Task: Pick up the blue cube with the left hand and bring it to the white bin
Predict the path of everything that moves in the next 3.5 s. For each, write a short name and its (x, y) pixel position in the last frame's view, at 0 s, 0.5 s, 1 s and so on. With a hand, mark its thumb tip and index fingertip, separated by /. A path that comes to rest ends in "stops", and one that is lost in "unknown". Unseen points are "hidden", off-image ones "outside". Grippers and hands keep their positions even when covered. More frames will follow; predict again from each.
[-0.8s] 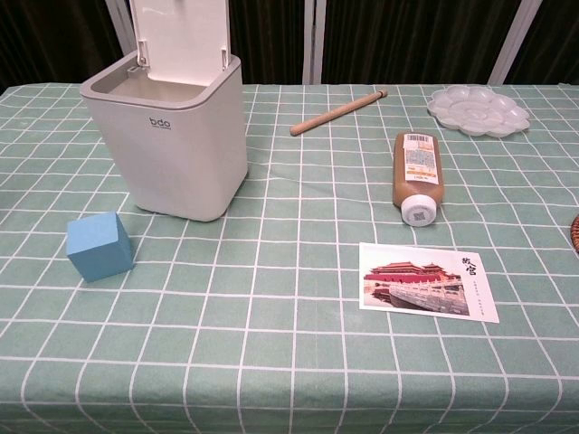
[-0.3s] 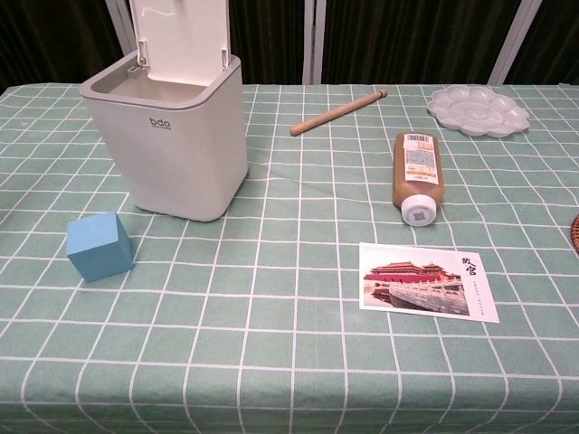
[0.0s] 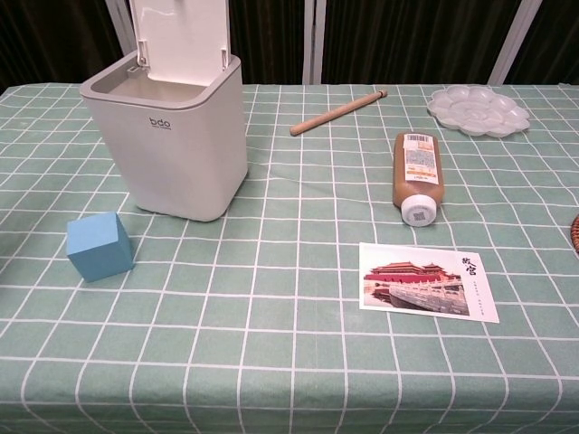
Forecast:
blue cube: (100, 246) (100, 246) (100, 246) (92, 253) (33, 213) hidden (130, 8) hidden
left robot hand: outside (42, 288)/(105, 170) (80, 289)/(135, 200) (102, 274)/(122, 230) (50, 225)/(57, 195) outside (147, 5)/(158, 0) (177, 37)/(187, 0)

